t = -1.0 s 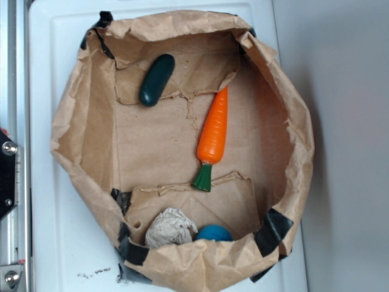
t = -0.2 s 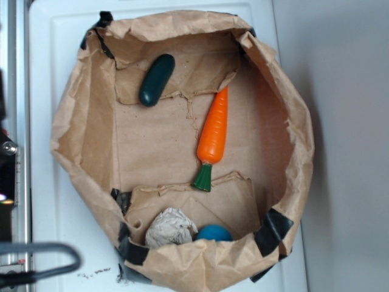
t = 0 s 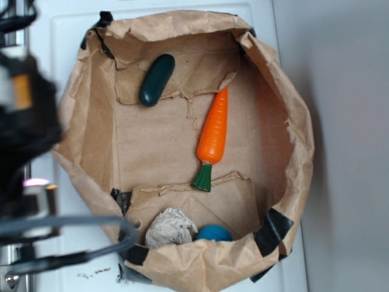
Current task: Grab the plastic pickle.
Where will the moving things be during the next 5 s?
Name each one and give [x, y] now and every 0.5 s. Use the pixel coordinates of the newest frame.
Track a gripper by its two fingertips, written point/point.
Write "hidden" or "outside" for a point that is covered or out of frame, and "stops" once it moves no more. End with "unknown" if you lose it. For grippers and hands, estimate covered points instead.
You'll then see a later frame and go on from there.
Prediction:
black robot gripper: outside [157, 198]/[193, 178] [167, 184]/[200, 161] [164, 177]/[195, 156] [173, 156]/[198, 136] [185, 137]/[206, 119] [188, 127]/[205, 111] [176, 127]/[194, 110] [188, 129]/[204, 113] [185, 125]/[202, 109] [171, 114]/[187, 99]

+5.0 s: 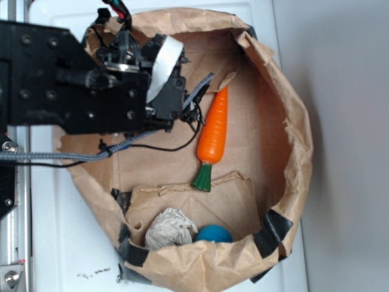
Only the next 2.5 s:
black robot gripper: [171, 114]/[187, 99] [170, 132]/[189, 116] [179, 128]/[196, 111] [189, 127]/[204, 112] [185, 128]/[201, 113] [181, 134]/[197, 119]

